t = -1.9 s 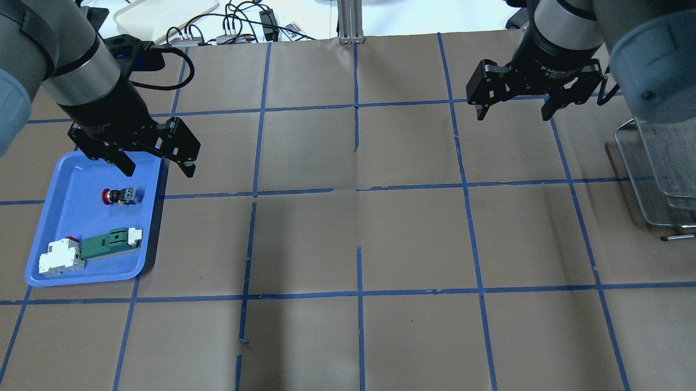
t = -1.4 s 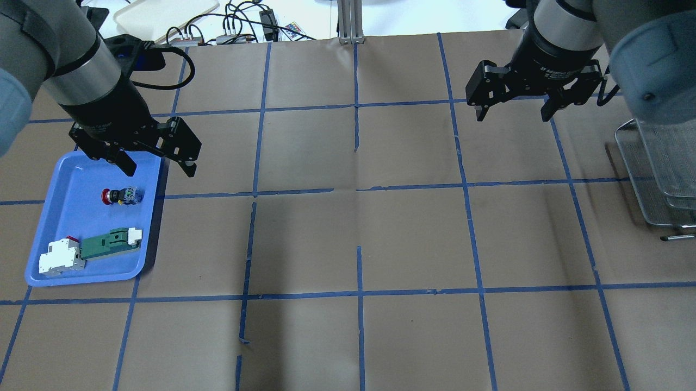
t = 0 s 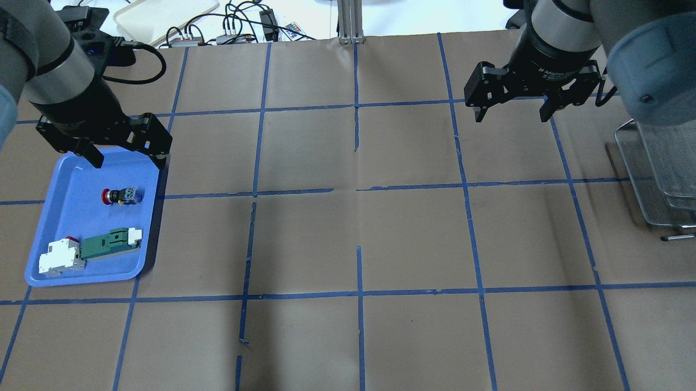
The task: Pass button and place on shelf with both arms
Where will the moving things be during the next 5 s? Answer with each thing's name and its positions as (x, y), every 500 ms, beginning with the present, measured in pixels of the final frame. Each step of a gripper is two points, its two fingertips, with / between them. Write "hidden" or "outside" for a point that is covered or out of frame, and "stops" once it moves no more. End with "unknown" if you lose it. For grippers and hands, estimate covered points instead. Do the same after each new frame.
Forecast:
red push button: (121, 197) (121, 197) (121, 197) (121, 197) (121, 197) (121, 197) (121, 197) (121, 197) (121, 197) (120, 190) (126, 172)
robot's left gripper: (103, 164)/(160, 164) (27, 166)/(84, 144) (23, 179)/(51, 138) (58, 181)/(70, 140) (71, 184)/(76, 146) (83, 193)/(86, 158) (96, 202)/(99, 169) (106, 210)/(110, 177) (110, 211)/(114, 182) (112, 201)/(114, 187) (118, 181)/(120, 165)
robot's right gripper: (481, 117)/(541, 116) (481, 117)/(541, 117) (481, 119)/(542, 119) (481, 120)/(541, 119) (481, 120)/(542, 119) (481, 121)/(541, 120) (481, 124)/(541, 123) (481, 126)/(540, 125) stops

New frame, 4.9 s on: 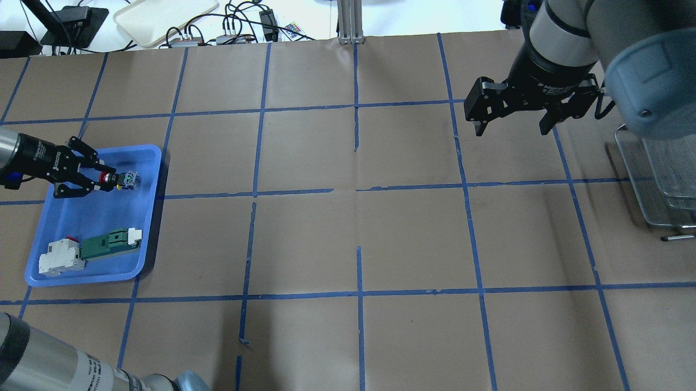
red push button: (119, 180) (165, 141) (245, 115) (332, 110) (363, 115) (393, 121) (418, 127) (426, 131) (430, 131) stops
robot's left gripper: (113, 188)/(116, 172) (155, 148)/(157, 132) (240, 127)/(240, 110) (318, 123)/(315, 106) (369, 130)/(364, 113) (396, 138)/(390, 119) (402, 141)/(396, 122) (409, 146)/(404, 126) (413, 146)/(407, 126) (417, 150)/(411, 130) (419, 148)/(413, 128)
robot's right gripper: (481, 130)/(541, 129) (473, 135)/(531, 125) (471, 153)/(510, 121) (477, 162)/(496, 117) (465, 178)/(466, 129) (469, 179)/(457, 128) (468, 167)/(459, 116) (456, 160)/(457, 110) (452, 158)/(455, 108) (446, 158)/(448, 107) (438, 162)/(439, 115)

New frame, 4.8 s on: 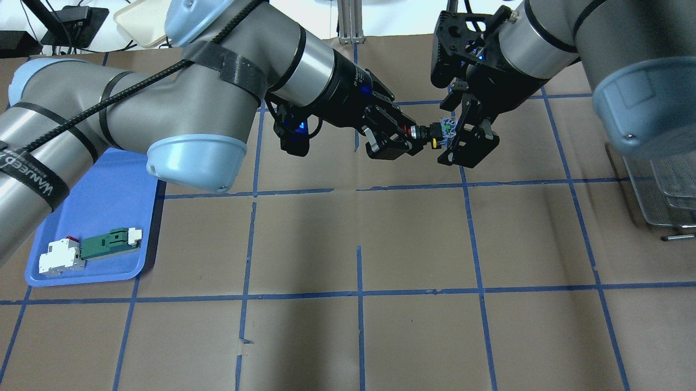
red push button: (434, 131) (434, 129) (434, 126) (433, 123) (431, 120) (432, 117) (435, 114) (451, 105) (544, 89) (668, 105) (675, 117)
robot's left gripper: (418, 149)/(412, 129) (419, 148)/(413, 128) (419, 148)/(413, 128) (418, 147)/(412, 127) (419, 149)/(410, 123) (410, 141)/(400, 116) (385, 137)/(375, 106) (300, 130)/(297, 84) (220, 141)/(243, 98) (157, 153)/(207, 128) (121, 166)/(181, 144)
robot's right gripper: (443, 161)/(445, 111) (433, 159)/(434, 115) (432, 150)/(432, 127) (432, 146)/(432, 125) (431, 144)/(431, 126) (431, 142)/(431, 128) (432, 141)/(432, 126) (448, 128)/(448, 114) (538, 107)/(538, 93) (665, 117)/(664, 103) outside

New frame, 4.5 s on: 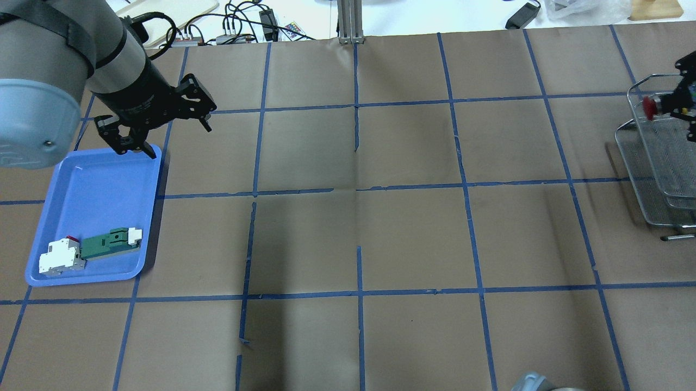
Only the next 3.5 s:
red push button: (668, 104) (675, 117) (682, 129) (689, 141) stops
robot's left gripper: (158, 153)/(207, 128) (121, 166)/(181, 144) (134, 164)/(194, 151) (148, 166)/(205, 162) (140, 174)/(196, 177) (124, 180)/(183, 178) (119, 179)/(177, 172) (122, 179)/(180, 172)
robot's right gripper: (663, 116)/(662, 103) outside outside outside (662, 135)/(668, 95) (548, 130)/(574, 95) (490, 118)/(537, 92) (475, 101)/(532, 96)

